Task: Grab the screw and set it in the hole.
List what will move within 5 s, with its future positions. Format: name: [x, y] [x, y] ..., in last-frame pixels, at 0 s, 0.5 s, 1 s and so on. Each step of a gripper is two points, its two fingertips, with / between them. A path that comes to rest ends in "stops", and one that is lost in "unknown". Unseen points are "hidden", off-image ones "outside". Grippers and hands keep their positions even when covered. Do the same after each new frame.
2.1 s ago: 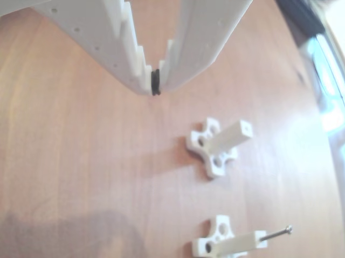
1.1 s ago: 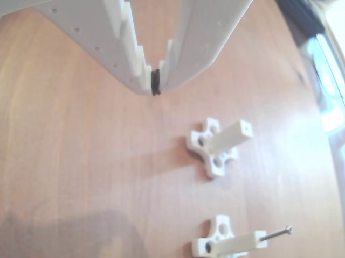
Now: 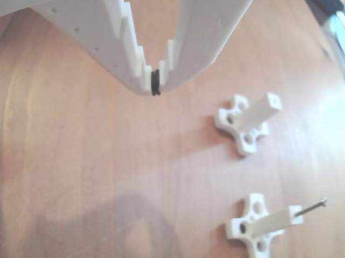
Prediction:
silver metal screw: [312, 208] [260, 214] [234, 189] [208, 164] [197, 148] [196, 135] [191, 120] [180, 109] [177, 102] [177, 96] [171, 95]
white robot gripper: [153, 93]/[158, 93] [153, 94]/[158, 94] [154, 95]/[166, 95] [154, 96]/[174, 97] [154, 96]/[191, 97] [154, 96]/[200, 97] stops

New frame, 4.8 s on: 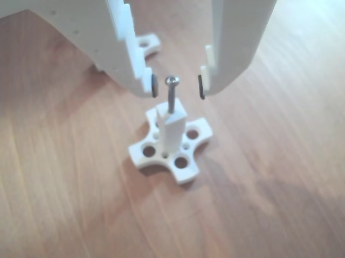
silver metal screw: [172, 95] [171, 94] [169, 94] [171, 89] [174, 84] [171, 92] [166, 96] [165, 96] [163, 90] [162, 88] [161, 93]
white robot gripper: [154, 95]/[203, 97] [154, 95]/[203, 97] [154, 96]/[203, 97] [154, 95]/[199, 97] [154, 94]/[195, 96] [154, 96]/[191, 97] [154, 95]/[190, 96] [154, 95]/[183, 96] [154, 95]/[180, 95] [154, 95]/[173, 95] [154, 95]/[167, 95]

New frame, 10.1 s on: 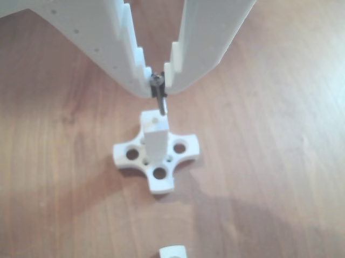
silver metal screw: [160, 94] [160, 94] [160, 94] [160, 94] [160, 93] [161, 92] [165, 87] [171, 83] [174, 72] [181, 76] [248, 43]
white robot gripper: [154, 95]/[165, 94] [154, 94]/[165, 94] [154, 94]/[165, 94] [154, 95]/[165, 94] [154, 94]/[165, 94] [154, 94]/[167, 94] [154, 94]/[175, 94] [154, 94]/[194, 95] [154, 94]/[197, 95] [154, 93]/[169, 93] [153, 93]/[158, 93]

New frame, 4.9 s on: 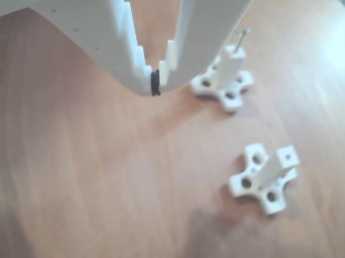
silver metal screw: [241, 41] [275, 52] [255, 70] [222, 85] [222, 86] [221, 83] stops

